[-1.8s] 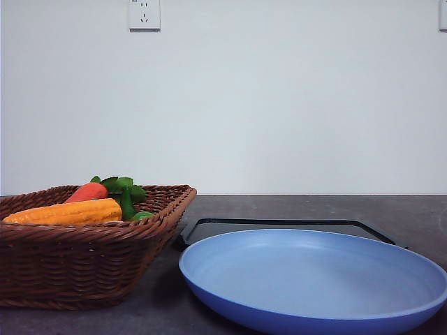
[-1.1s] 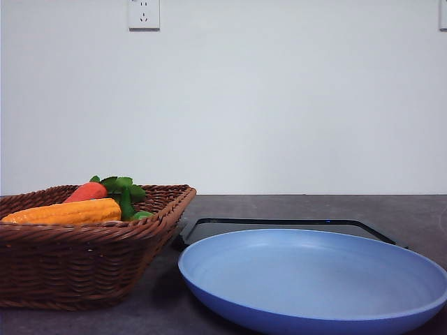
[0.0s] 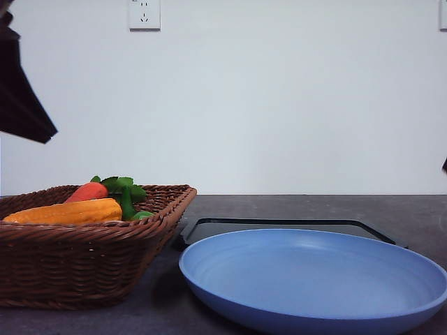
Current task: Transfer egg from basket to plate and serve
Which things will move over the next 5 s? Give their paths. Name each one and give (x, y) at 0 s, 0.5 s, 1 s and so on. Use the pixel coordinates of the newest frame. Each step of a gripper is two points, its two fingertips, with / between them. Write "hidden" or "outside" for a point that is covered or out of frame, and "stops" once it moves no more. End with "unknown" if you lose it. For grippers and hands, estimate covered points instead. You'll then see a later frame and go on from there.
blue plate: (314, 281) (314, 281) (327, 248) (339, 215) (347, 195) (349, 196) (349, 196) (349, 196) (352, 198) (360, 209) (350, 216)
brown egg: hidden hidden hidden hidden hidden hidden hidden (150, 143) (231, 110) (292, 145) (289, 190)
left gripper: (56, 132)/(47, 142) (76, 126)/(45, 158) (99, 152)/(63, 179) (122, 178)/(80, 200) (132, 215)/(83, 230) (122, 257)/(69, 263) (118, 249)/(77, 252) (161, 172)/(118, 176) (264, 97)/(216, 118) (331, 134)/(277, 149) outside
right gripper: (443, 167)/(446, 174) (404, 248)/(422, 269) outside outside outside outside outside outside outside outside outside

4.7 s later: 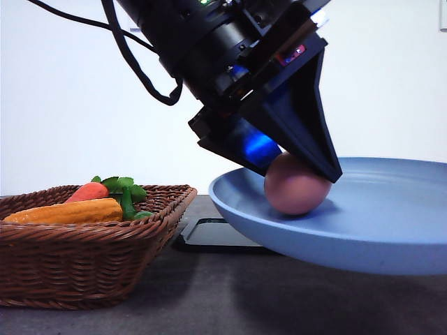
blue plate: (365, 215) (336, 217) (308, 219) (286, 222) stops
brown egg: (297, 184) (283, 196) (268, 209) (251, 216) (248, 217) (239, 216) (243, 216) (240, 216) (239, 215) stops
left gripper: (337, 178)/(281, 181) outside outside outside outside outside (54, 107)/(48, 108) (31, 77)/(26, 83) outside outside outside
right gripper: outside outside outside (344, 223)/(353, 227) (338, 203)/(358, 220) (366, 142)/(387, 156) (412, 104)/(420, 108) (395, 110)/(400, 116) (391, 113)/(395, 120) (389, 115)/(393, 122) (388, 116)/(393, 123)

